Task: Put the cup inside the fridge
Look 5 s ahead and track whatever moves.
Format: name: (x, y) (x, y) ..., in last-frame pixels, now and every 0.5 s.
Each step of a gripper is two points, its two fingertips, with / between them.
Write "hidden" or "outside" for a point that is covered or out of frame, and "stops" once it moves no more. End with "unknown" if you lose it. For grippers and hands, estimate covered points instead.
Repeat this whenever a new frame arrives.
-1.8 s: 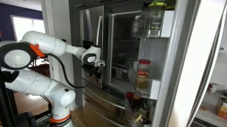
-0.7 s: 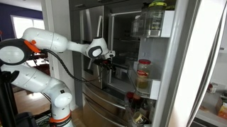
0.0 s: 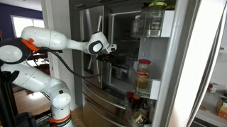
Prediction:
gripper: (120, 68)/(114, 66) (125, 58)/(120, 57) (127, 57)/(122, 56) (127, 57)/(122, 56) (127, 57)/(122, 56) (128, 56)/(123, 55) (133, 54)/(128, 53) (135, 55)/(130, 53) (135, 55)/(130, 53) (135, 55)/(130, 54) (139, 62)/(136, 58)

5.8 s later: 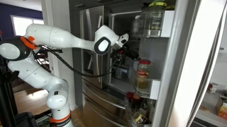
white patterned paper cup: (138, 69) (138, 69) (138, 69) (138, 66) (132, 55) (128, 54) (125, 56) (126, 58) (128, 60) (130, 62) (133, 62)
gripper: (140, 60)/(134, 59) (142, 61)/(134, 61) (141, 63)/(137, 63) (137, 60)/(137, 60) (130, 50)/(129, 50) (122, 47)/(122, 47) (120, 51)/(120, 51) (121, 52)/(121, 52) (123, 55)/(122, 55) (127, 57)/(127, 57) (131, 57)/(130, 57)

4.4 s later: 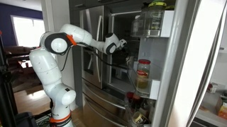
white patterned paper cup: (130, 62) (133, 62) (135, 62) (136, 62) (137, 63) hidden hidden hidden hidden hidden hidden
gripper: (127, 57)/(126, 57) (130, 57)/(129, 57) (133, 58)/(133, 58) (134, 58)/(134, 58) (134, 58)/(134, 58) (136, 60)/(136, 60) (137, 61)/(135, 61) (139, 60)/(133, 60) (140, 56)/(133, 56) (140, 55)/(134, 55) (143, 60)/(137, 58)

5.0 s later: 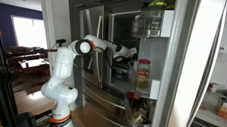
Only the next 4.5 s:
gripper: (143, 60)/(137, 58) (141, 61)/(136, 58) (139, 62)/(134, 59) (133, 61)/(128, 58) (131, 61)/(126, 58) (129, 59)/(123, 56) (126, 58)/(121, 56) (125, 55)/(119, 54) stops

